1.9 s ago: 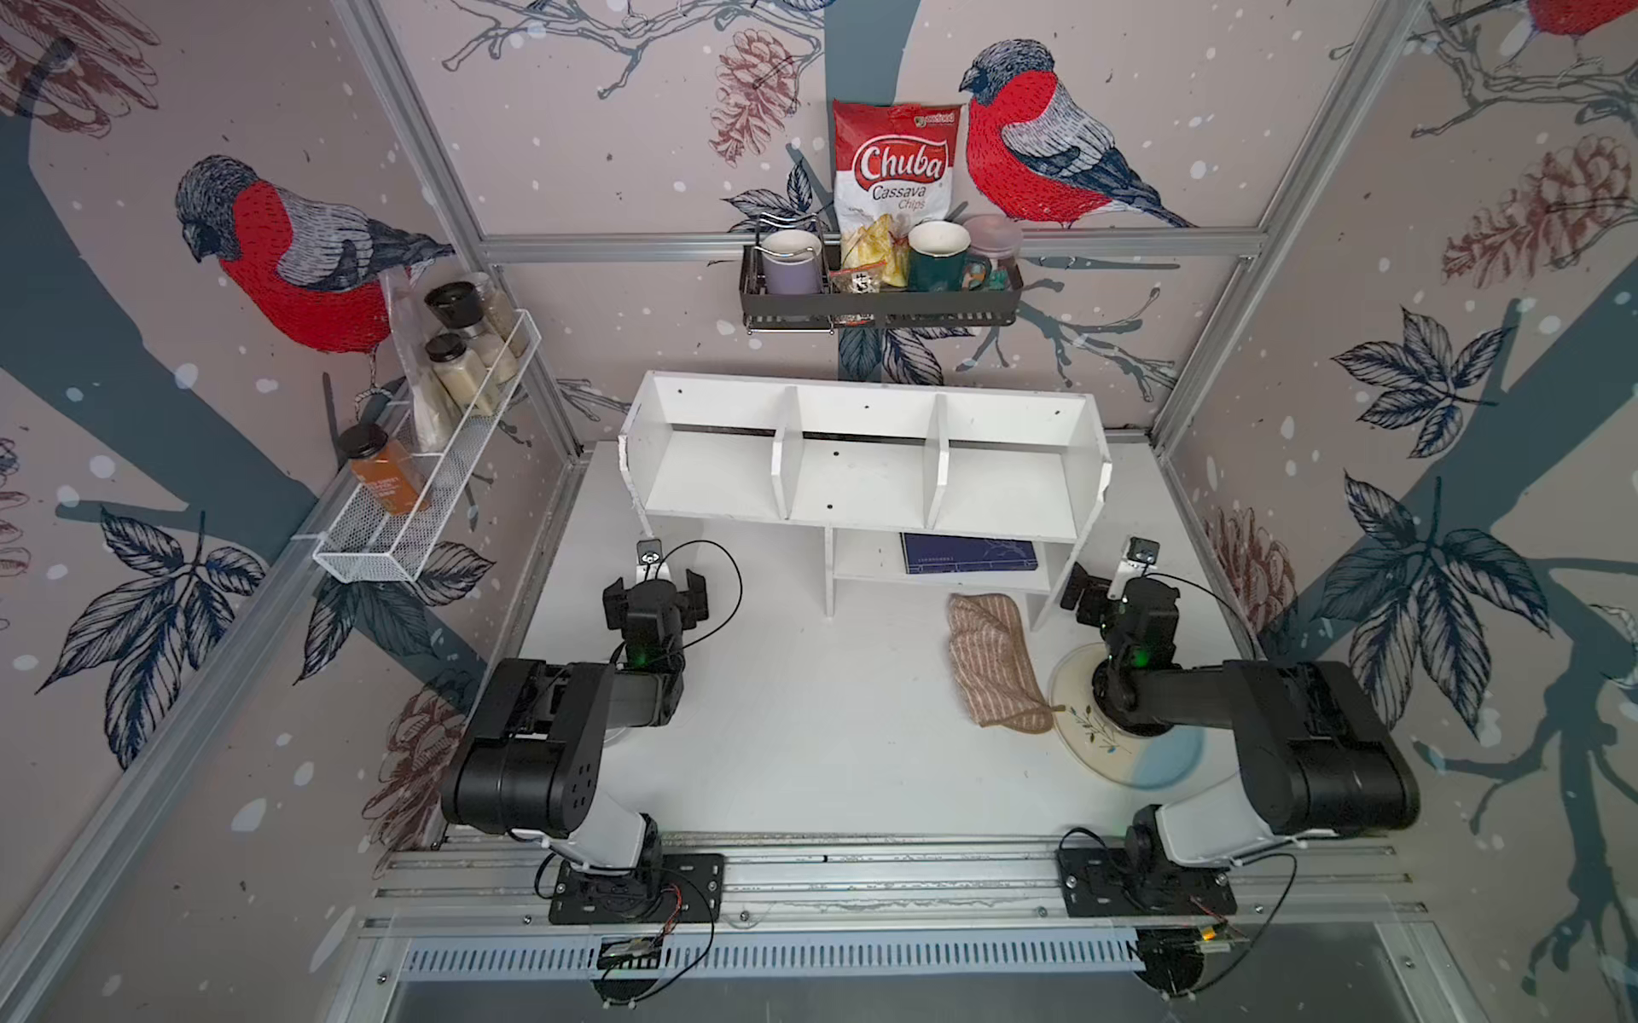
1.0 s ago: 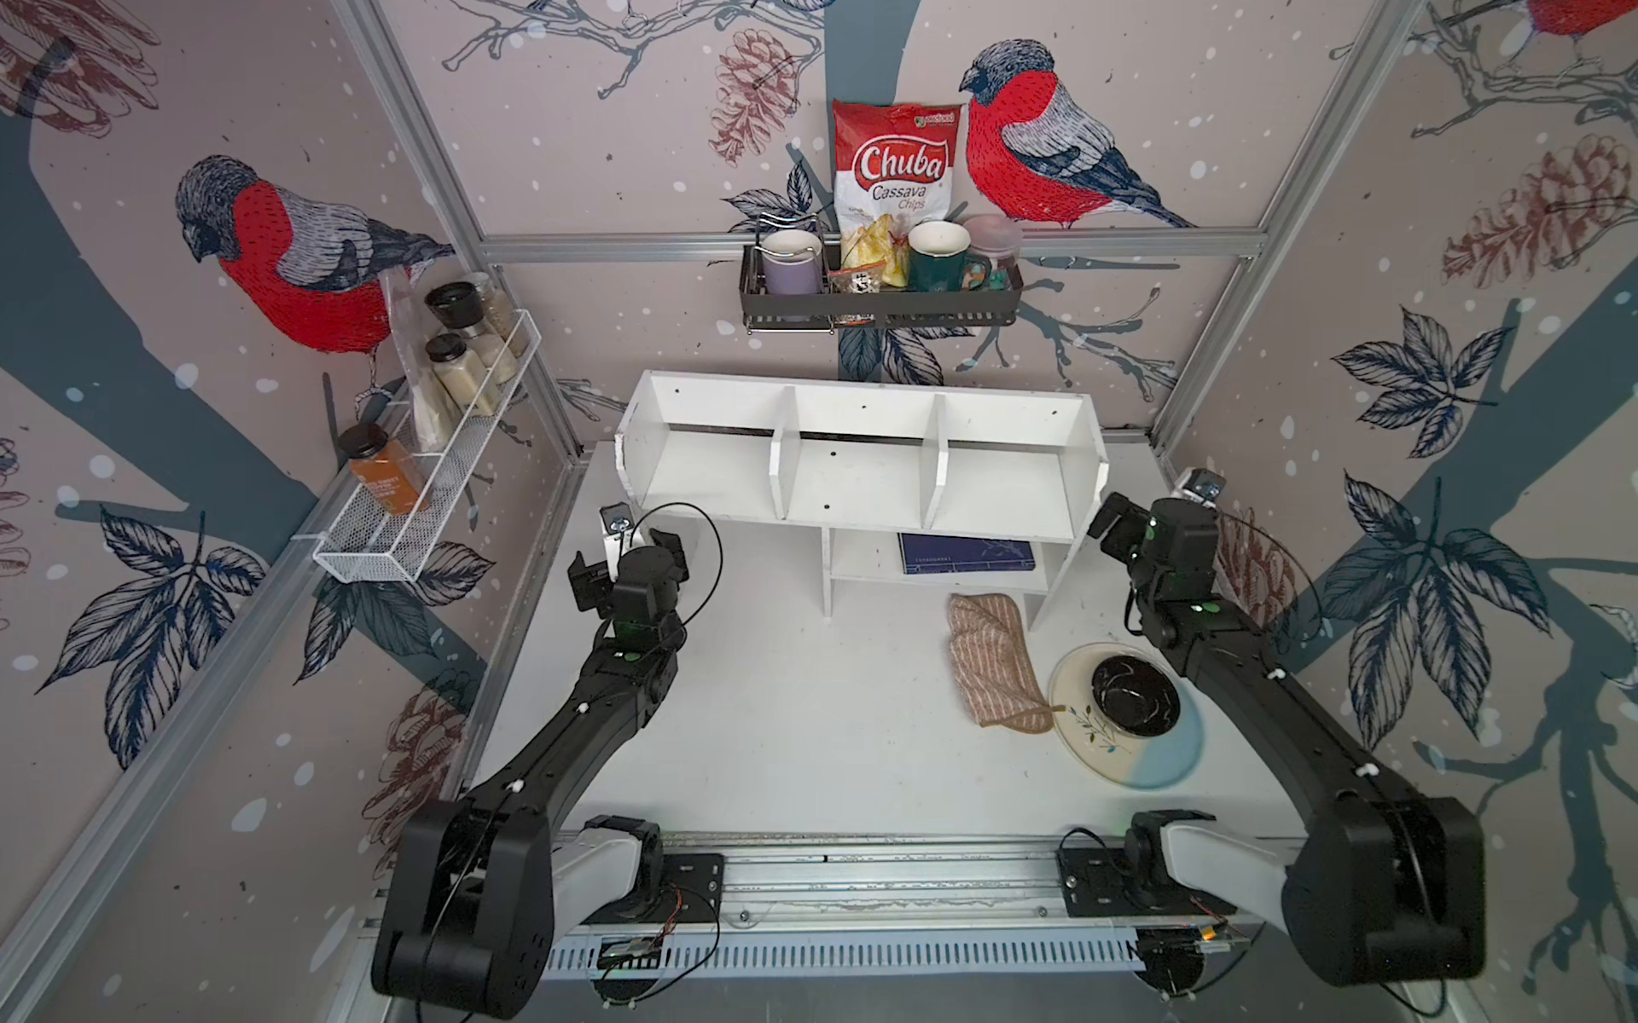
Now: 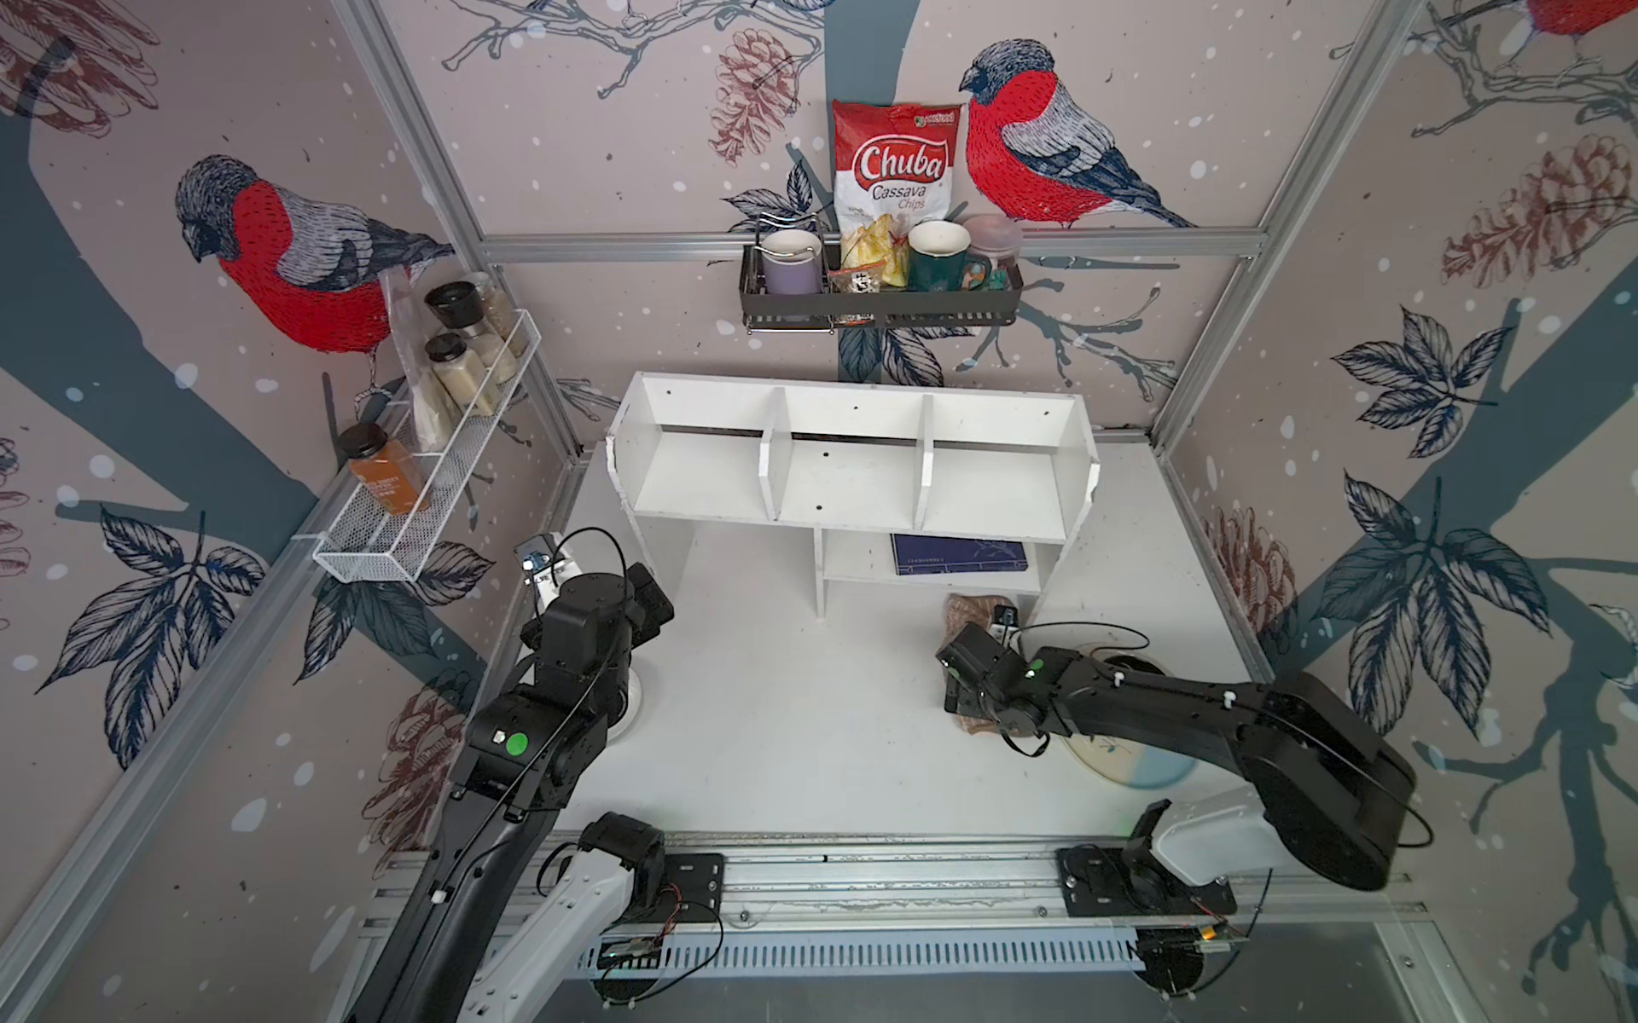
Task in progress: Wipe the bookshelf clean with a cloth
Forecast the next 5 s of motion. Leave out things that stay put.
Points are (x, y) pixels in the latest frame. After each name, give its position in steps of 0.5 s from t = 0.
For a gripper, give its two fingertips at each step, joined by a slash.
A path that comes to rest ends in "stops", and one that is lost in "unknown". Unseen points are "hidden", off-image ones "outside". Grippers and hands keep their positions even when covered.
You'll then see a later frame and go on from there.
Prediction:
striped brown cloth: (988, 662) (951, 650) (944, 613) (937, 565) (910, 537) (1075, 516) (1064, 510) (921, 527) (1019, 497) (997, 512) (929, 542)
white bookshelf: (860, 478) (860, 478) (865, 477) (875, 472) (884, 457) (878, 452) (880, 448) stops
dark blue book: (960, 552) (960, 552) (964, 552) (973, 545) (981, 516) stops
robot's left gripper: (569, 603)/(639, 566) (563, 558)/(638, 522) (603, 492)/(669, 466) (645, 469)/(658, 464) (651, 490)/(659, 488) (654, 479)/(662, 478) (655, 476)/(662, 475) (665, 462)/(673, 462) stops
robot's right gripper: (958, 686)/(1012, 694) (949, 670)/(952, 670) (986, 613)/(989, 614) (939, 560)/(942, 560) (912, 528)/(915, 528) (1038, 522)/(1041, 522) (1025, 508)/(1027, 509) (948, 524)/(950, 523) (1017, 485)/(1019, 485) (1089, 533)/(1091, 534) (925, 540)/(927, 540)

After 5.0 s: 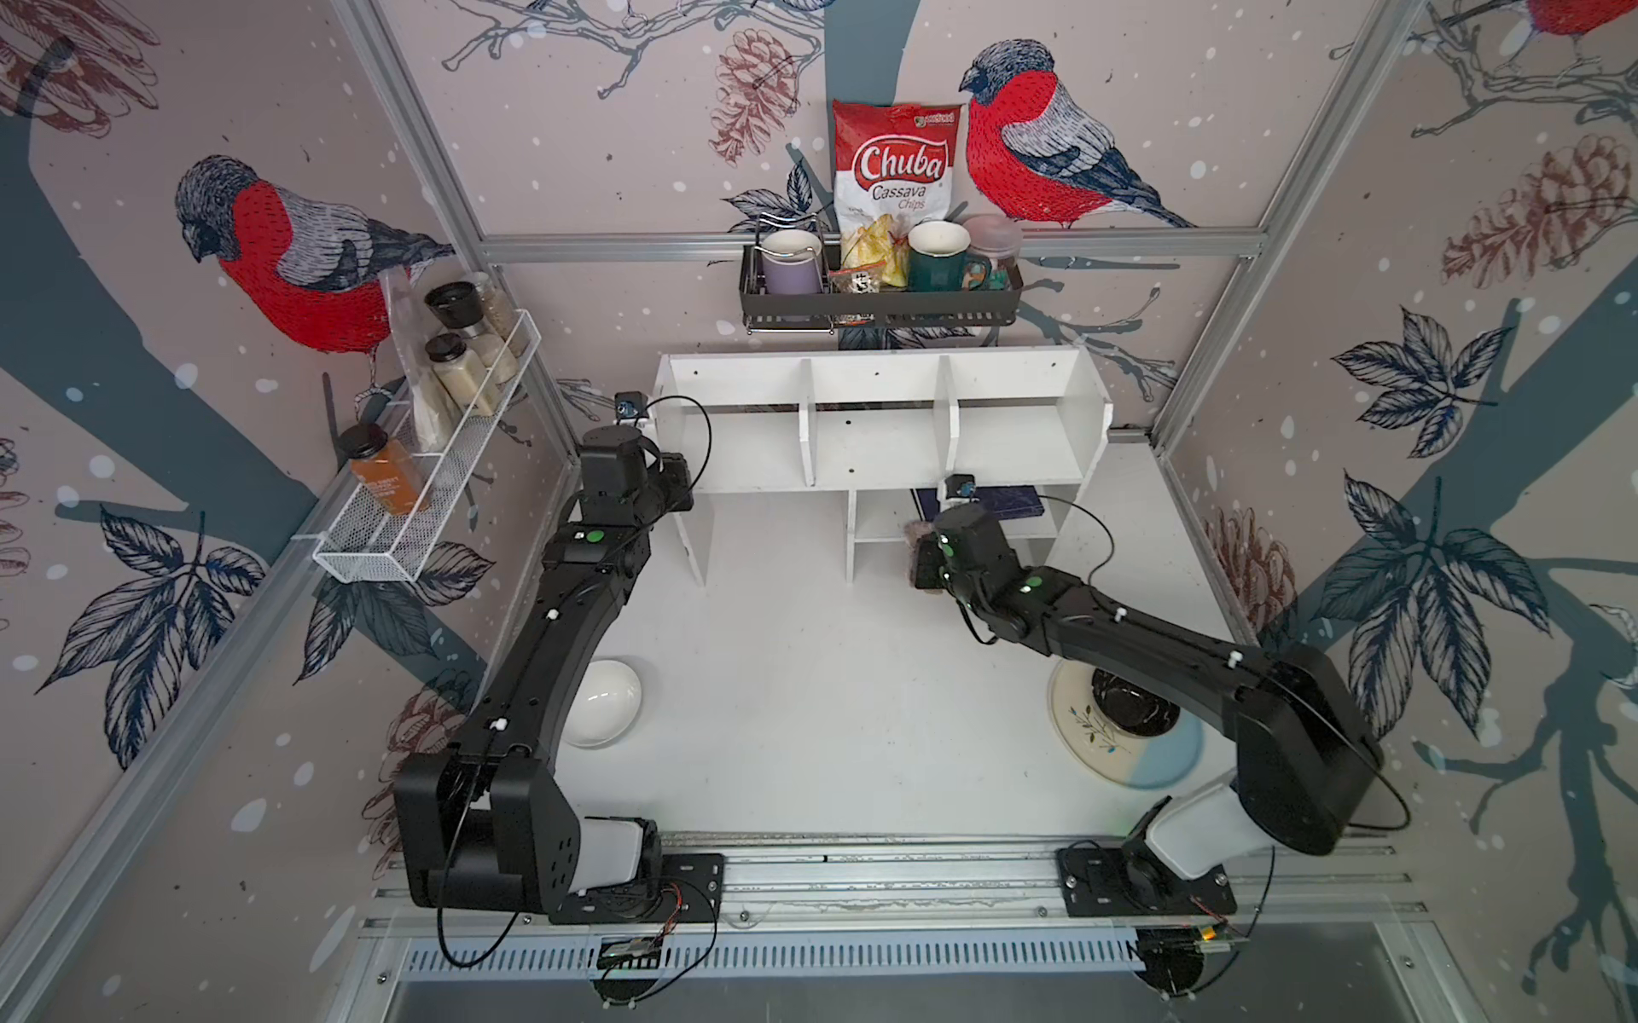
striped brown cloth: (929, 542) (855, 506) (760, 519) (801, 520) (730, 515) (869, 504) (1068, 447) (1025, 425) (997, 429) stops
robot's right gripper: (925, 540)/(927, 540) (852, 490)/(854, 490) (757, 505)/(759, 504) (830, 496)/(832, 496) (716, 495)/(718, 494) (902, 492)/(905, 492) (1107, 419)/(1109, 420) (1014, 387)/(1016, 388) (1007, 422)/(1069, 444) (1021, 442)/(1027, 443) (1014, 403)/(1018, 404)

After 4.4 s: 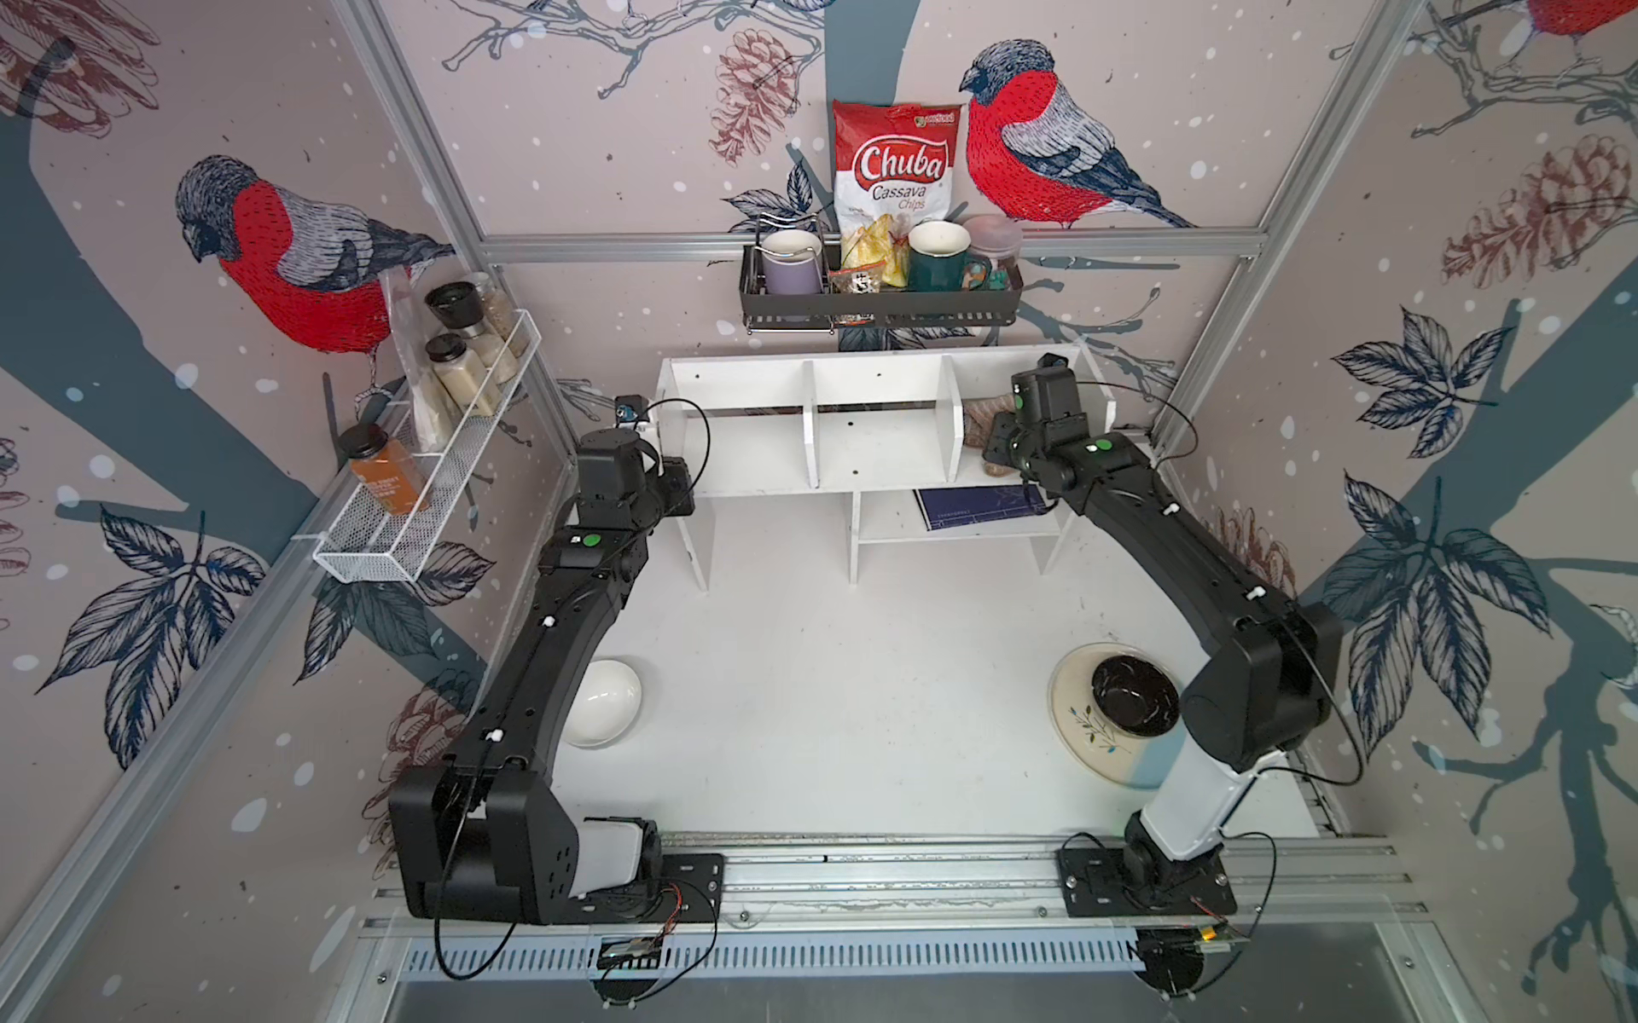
striped brown cloth: (993, 435) (1001, 430) (1009, 426) (1005, 420) (953, 412) (901, 443) (870, 467) (870, 440) (869, 436) (874, 425) (811, 410)
robot's right gripper: (1001, 431)/(1019, 436) (1041, 404)/(1045, 405) (1042, 459)/(1046, 460) (1018, 416)/(1022, 417) (923, 385)/(928, 384) (890, 447)/(894, 447) (865, 460)/(916, 463) (877, 432)/(881, 433) (850, 418)/(854, 418) (903, 435)/(907, 435) (804, 418)/(809, 417)

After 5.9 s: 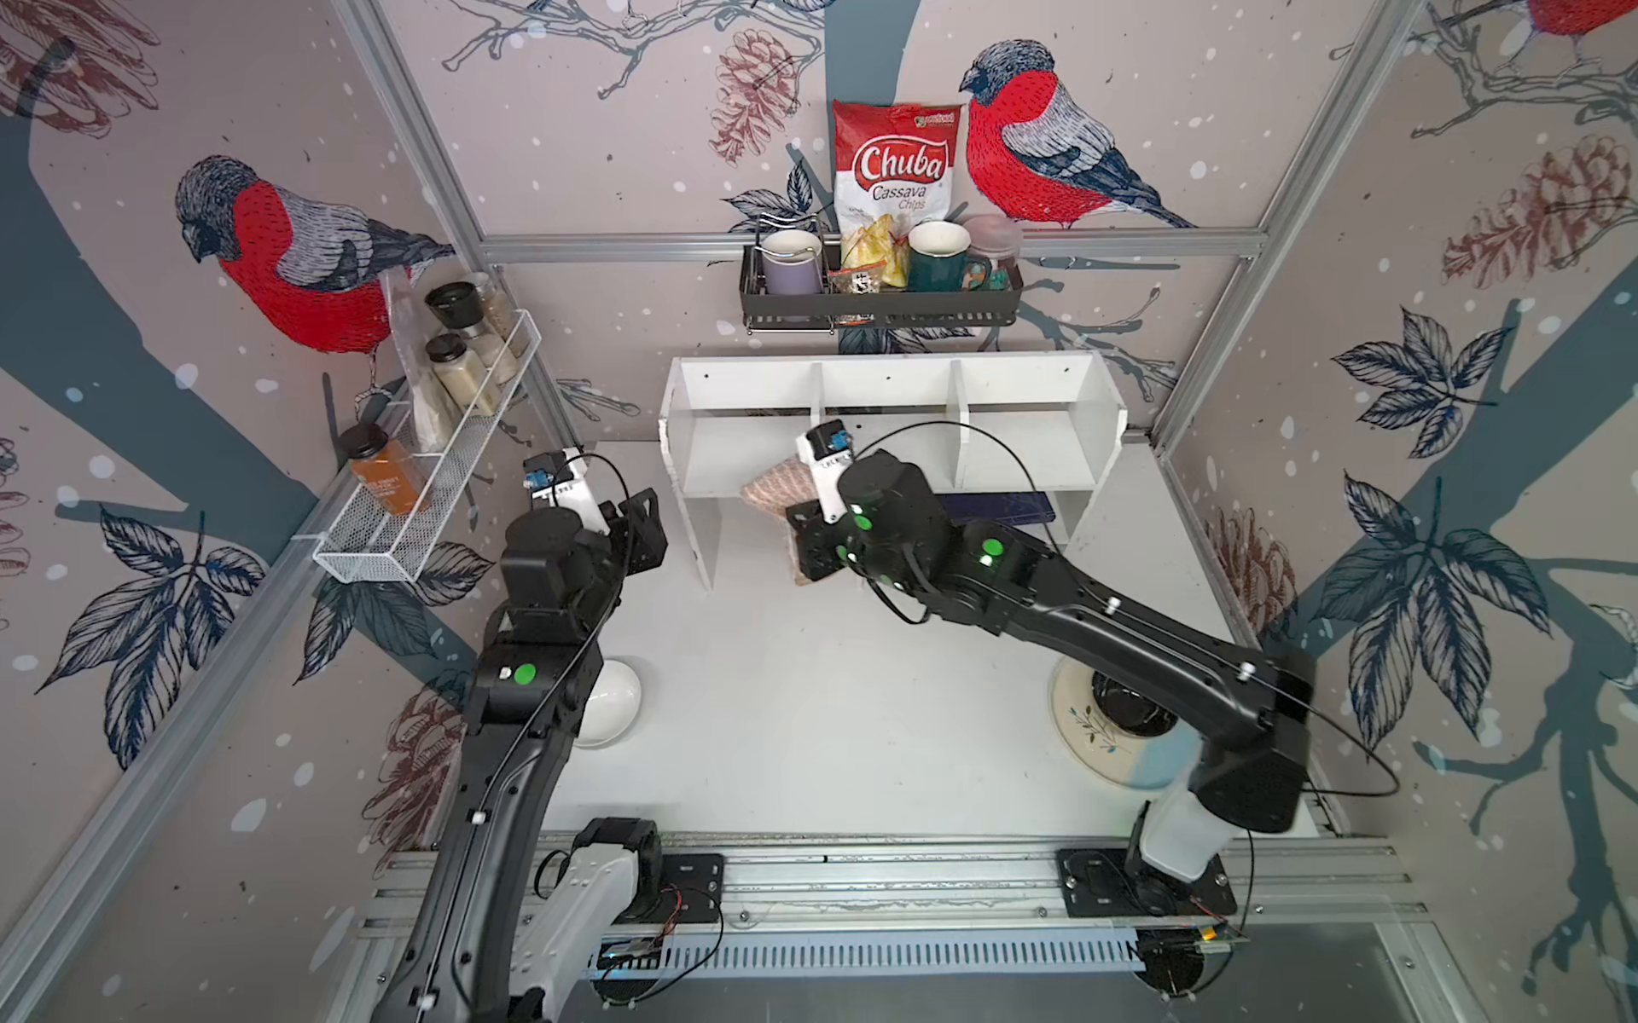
striped brown cloth: (786, 509) (819, 547) (853, 586) (867, 611) (827, 561) (756, 476) (771, 485) (780, 480) (776, 475) (772, 470) (758, 451)
robot's left gripper: (615, 502)/(652, 490) (790, 538)/(806, 558) (830, 557)/(843, 571) (824, 565)/(843, 581) (836, 560)/(836, 561) (758, 419)/(760, 419) (746, 443)/(748, 442) (765, 435)/(767, 435) (753, 423)/(755, 423) (745, 444)/(768, 440) (733, 393)/(735, 393)
robot's right gripper: (789, 513)/(794, 511) (843, 568)/(848, 562) (831, 590)/(835, 584) (834, 619)/(835, 615) (879, 615)/(894, 584) (1117, 422)/(1176, 463) (1084, 434)/(1123, 451) (1098, 469)/(1102, 469) (1097, 470)/(1105, 472) (1090, 468)/(1099, 469) (1084, 469)/(1092, 470)

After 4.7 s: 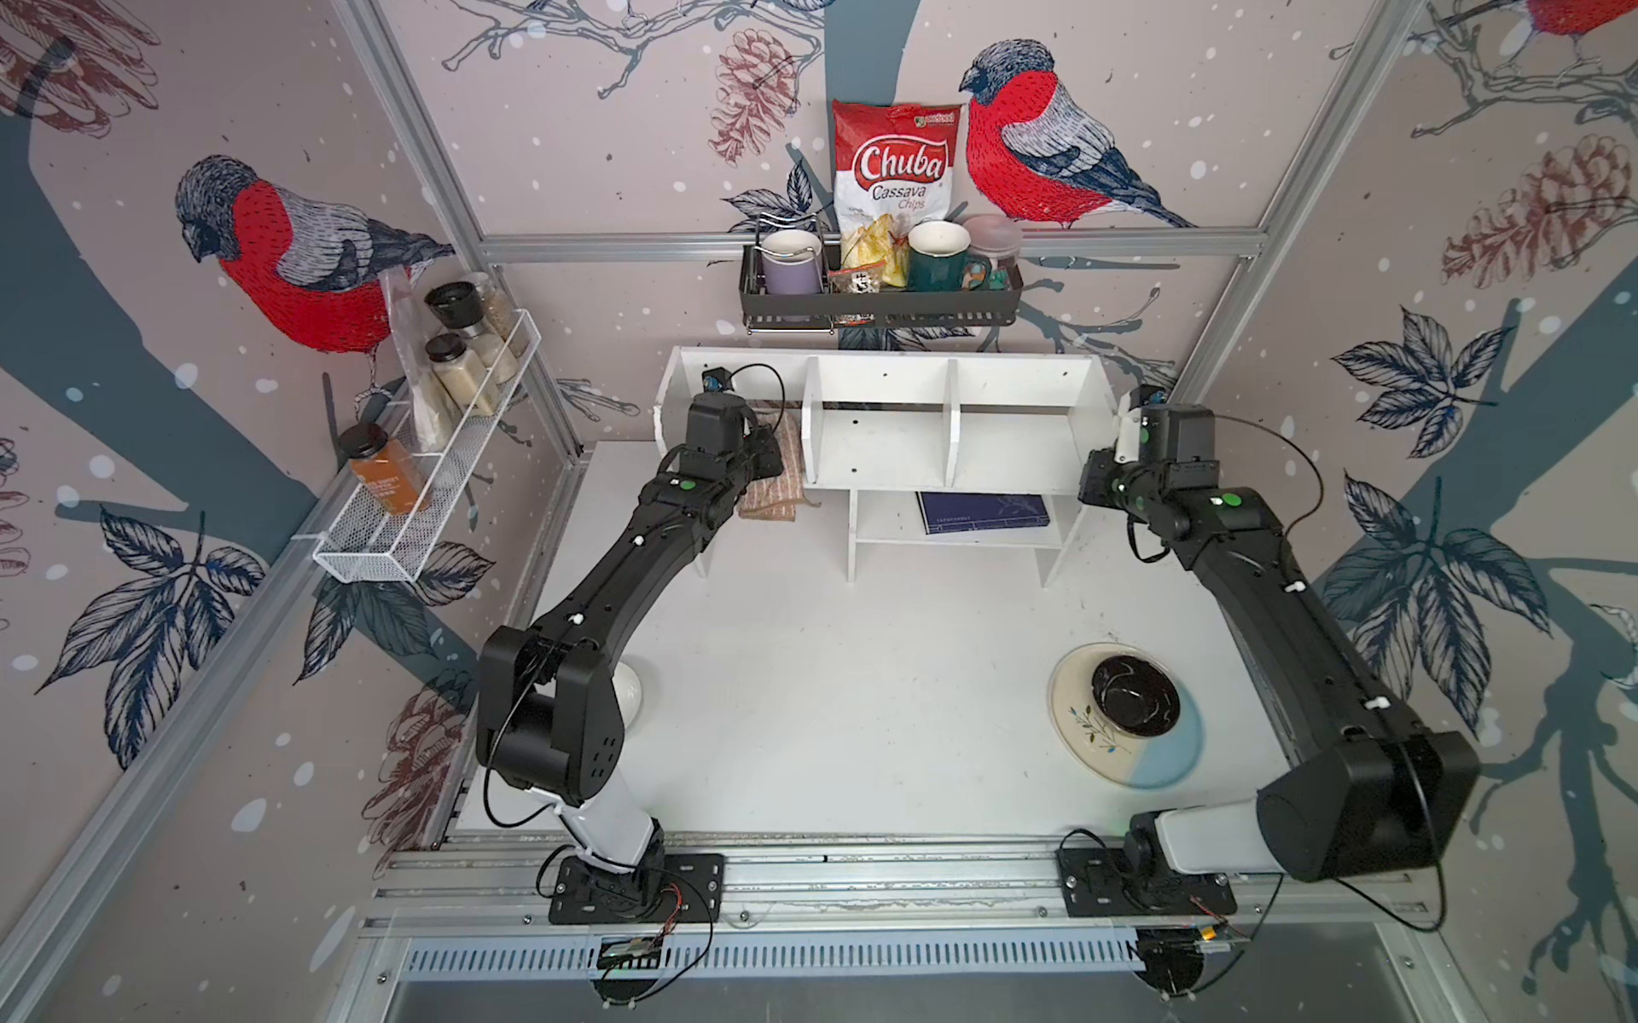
striped brown cloth: (770, 468) (750, 440) (775, 486) (747, 471) (741, 466) (746, 467) (761, 477) (758, 481) (754, 484) (726, 494) (737, 503)
robot's left gripper: (759, 435)/(762, 434) (735, 391)/(736, 390) (765, 447)/(767, 446) (730, 411)/(732, 411) (754, 436)/(755, 435) (697, 421)/(699, 421) (761, 448)/(763, 448) (698, 440)/(700, 440) (724, 429)/(726, 429) (697, 434)/(699, 433) (713, 466)/(714, 465)
robot's right gripper: (1085, 468)/(1094, 469) (1084, 470)/(1093, 471) (1091, 481)/(1101, 482) (1077, 468)/(1087, 469) (1071, 475)/(1081, 476) (1072, 479)/(1082, 480) (1072, 478)/(1082, 479) (1072, 469)/(1083, 470) (1072, 468)/(1082, 469) (1039, 460)/(1098, 472) (899, 523)/(962, 501)

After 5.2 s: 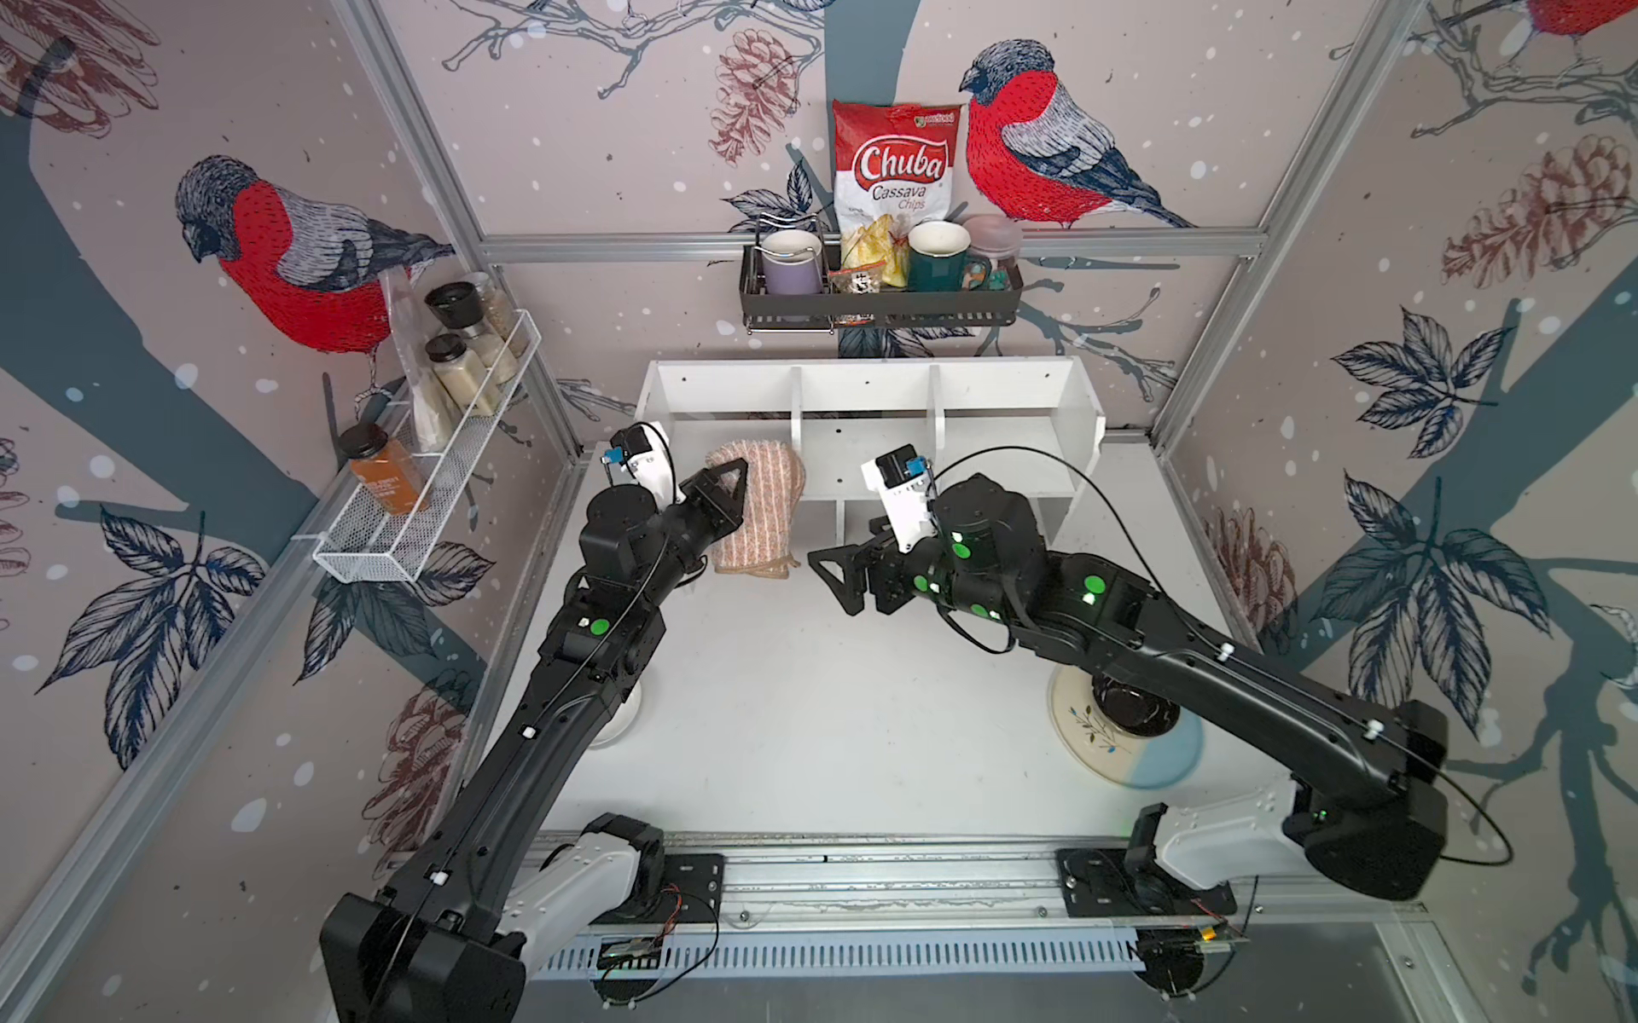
striped brown cloth: (755, 506) (785, 512) (829, 495) (863, 475) (850, 473) (863, 472) (881, 477) (895, 474) (1003, 467) (1013, 456) (993, 445)
robot's left gripper: (741, 461)/(743, 460) (769, 474)/(770, 474) (646, 457)/(689, 436) (620, 465)/(666, 447) (653, 453)/(660, 452) (658, 447)/(666, 446) (672, 446)/(680, 446) (660, 458)/(667, 458) stops
robot's right gripper: (813, 556)/(871, 523) (779, 518)/(822, 499) (849, 463)/(852, 463) (887, 444)/(890, 444) (865, 462)/(868, 462) (840, 456)/(843, 456) (871, 437)/(874, 437) (885, 467)/(887, 466) (1058, 434)/(1061, 435) (1021, 467)/(1024, 468) (997, 420)/(1000, 420)

